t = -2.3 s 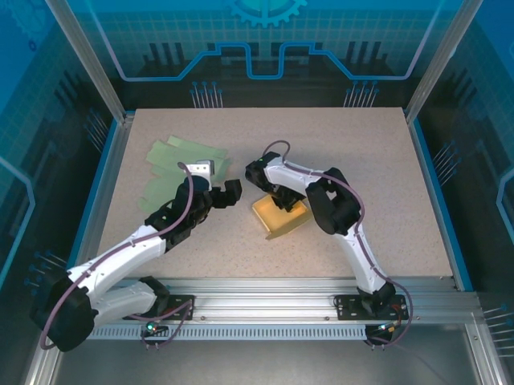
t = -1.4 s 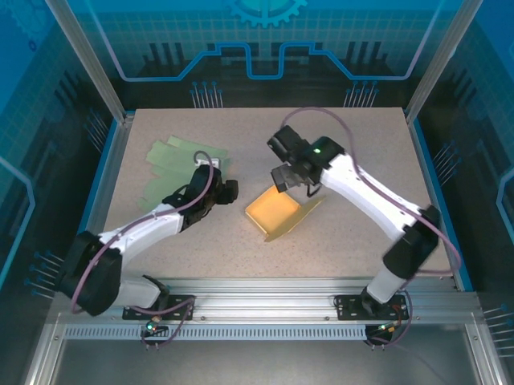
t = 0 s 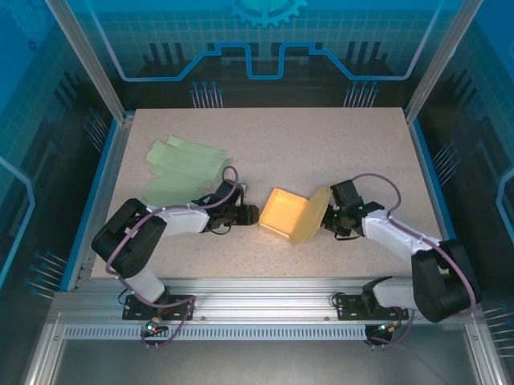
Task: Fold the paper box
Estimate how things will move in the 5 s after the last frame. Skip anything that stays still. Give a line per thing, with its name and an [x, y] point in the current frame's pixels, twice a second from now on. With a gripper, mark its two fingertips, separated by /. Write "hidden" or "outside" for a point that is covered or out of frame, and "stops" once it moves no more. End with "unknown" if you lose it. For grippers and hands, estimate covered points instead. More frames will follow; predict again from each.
yellow paper box: [294, 214] [303, 206] [304, 204] [304, 204] [304, 204] [299, 197] [293, 191] [286, 184] [282, 180] stops
robot's left gripper: [246, 211]/[258, 212] [271, 222]/[282, 224] [252, 185]/[265, 190] [269, 184]/[280, 196] [274, 195]/[280, 203] [272, 191]/[274, 195] [263, 190]/[264, 191] [260, 187]/[261, 188] [255, 179]/[269, 187] [224, 160]/[243, 165] [239, 148]/[251, 154]
robot's right gripper: [317, 216]/[331, 223] [325, 178]/[338, 186] [354, 197]/[377, 213] [349, 213]/[373, 230] [349, 212]/[373, 228] [349, 212]/[372, 228] [349, 211]/[373, 227] [349, 210]/[373, 227] [347, 211]/[371, 227] [323, 199]/[350, 205] [312, 163]/[335, 165]

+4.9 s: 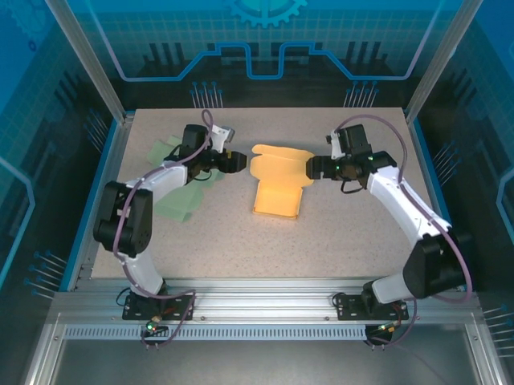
yellow paper box: [282, 180] [282, 180] [283, 181] [281, 181] [284, 180] [283, 178] [281, 174] [280, 169] [278, 176] [275, 184] [271, 193]
robot's left gripper: [235, 151]/[248, 157] [245, 149]/[256, 155] [260, 160]/[265, 163] [263, 163]/[265, 164] [260, 158]/[266, 160] [259, 161]/[261, 161] [261, 150]/[265, 150] [261, 153]/[267, 153] [258, 169]/[261, 169] [257, 175]/[259, 175] [254, 183]/[257, 183]
robot's right gripper: [312, 166]/[336, 167] [304, 167]/[323, 168] [305, 165]/[314, 165] [307, 168]/[309, 168] [308, 162]/[309, 162] [308, 160]/[308, 160] [308, 147]/[309, 147] [304, 153]/[304, 153] [301, 163]/[302, 163] [300, 173]/[300, 173] [298, 183]/[299, 183]

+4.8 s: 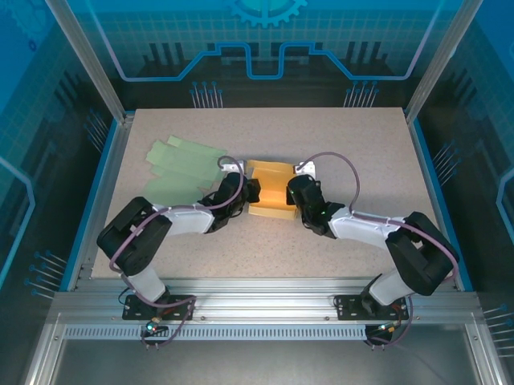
yellow paper box: [273, 189] [269, 198] [277, 193] [287, 185] [292, 185] [293, 191] [294, 195] stops
robot's left gripper: [255, 180]/[257, 180] [251, 188]/[254, 188] [259, 187]/[262, 187] [273, 175]/[276, 175] [274, 177]/[276, 177] [274, 187]/[280, 188] [263, 193]/[285, 199] [262, 199]/[285, 208] [247, 196]/[272, 206] [254, 157]/[282, 164] [260, 173]/[282, 179]
robot's right gripper: [299, 179]/[299, 179] [296, 189]/[297, 189] [304, 185]/[304, 185] [317, 171]/[317, 171] [315, 171]/[316, 172] [317, 185]/[318, 186] [317, 196]/[320, 197] [310, 201]/[329, 203] [315, 203]/[345, 204] [326, 169]/[356, 177] [312, 182]/[334, 187]

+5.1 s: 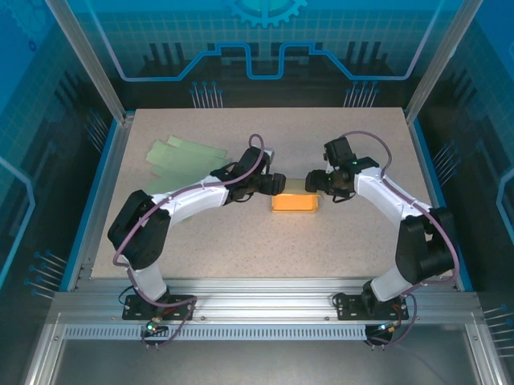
yellow paper box: [294, 195] [294, 197] [293, 199] [292, 199] [290, 198] [289, 198] [288, 197] [285, 196] [281, 192] [283, 189] [283, 186]
robot's left gripper: [260, 173]/[281, 178] [259, 187]/[277, 192] [260, 193]/[276, 196] [261, 193]/[275, 194] [259, 185]/[273, 186] [262, 190]/[272, 190] [262, 188]/[268, 187] [264, 185]/[268, 184] [261, 182]/[264, 181] stops
robot's right gripper: [311, 183]/[332, 188] [311, 192]/[329, 196] [312, 197]/[326, 201] [309, 196]/[326, 200] [307, 189]/[328, 196] [306, 197]/[323, 207] [305, 195]/[320, 206] [297, 190]/[308, 200] [296, 186]/[306, 195] [297, 188]/[308, 197] [293, 186]/[298, 191]

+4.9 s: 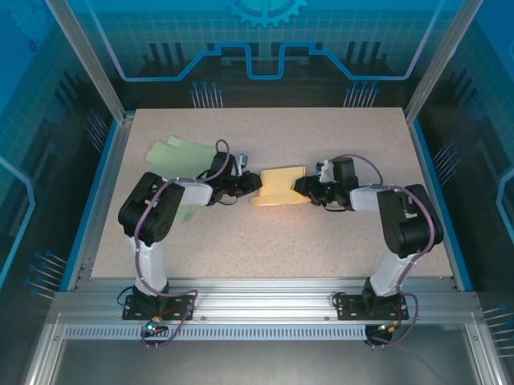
yellow paper box: [283, 186] [283, 186] [288, 188] [293, 190] [296, 192] [294, 199] [290, 210] [288, 213] stops
robot's left gripper: [260, 182]/[264, 181] [251, 182]/[263, 179] [266, 195]/[277, 217] [278, 188]/[286, 209] [279, 190]/[283, 203] [275, 196]/[278, 208] [275, 210]/[276, 223] [276, 204]/[278, 222] [274, 201]/[278, 221] stops
robot's right gripper: [293, 186]/[299, 192] [294, 185]/[299, 191] [302, 188]/[307, 194] [305, 192]/[311, 199] [306, 191]/[311, 198] [308, 189]/[322, 205] [322, 186]/[342, 199] [314, 198]/[339, 205] [306, 202]/[333, 206] [305, 199]/[333, 203] [307, 184]/[325, 182]

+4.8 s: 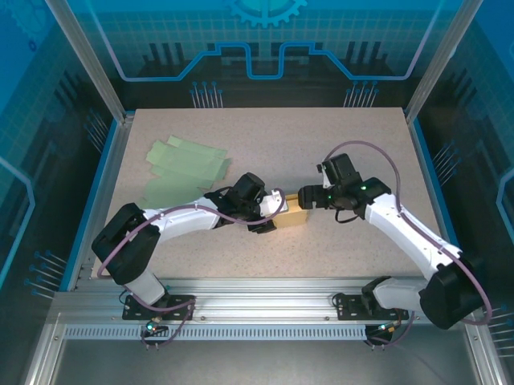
robot's left gripper: [271, 202]/[276, 220] [271, 202]/[275, 220] [271, 202]/[275, 221] [270, 202]/[274, 221] [270, 202]/[274, 221] [270, 202]/[274, 221] [270, 202]/[275, 221] [271, 200]/[276, 219] [272, 200]/[277, 222] [267, 183]/[278, 204] [244, 188]/[257, 201]
robot's right gripper: [304, 195]/[331, 195] [306, 188]/[320, 186] [309, 195]/[318, 193] [308, 197]/[317, 195] [304, 195]/[314, 192] [305, 194]/[308, 193] [306, 197]/[308, 197] stops

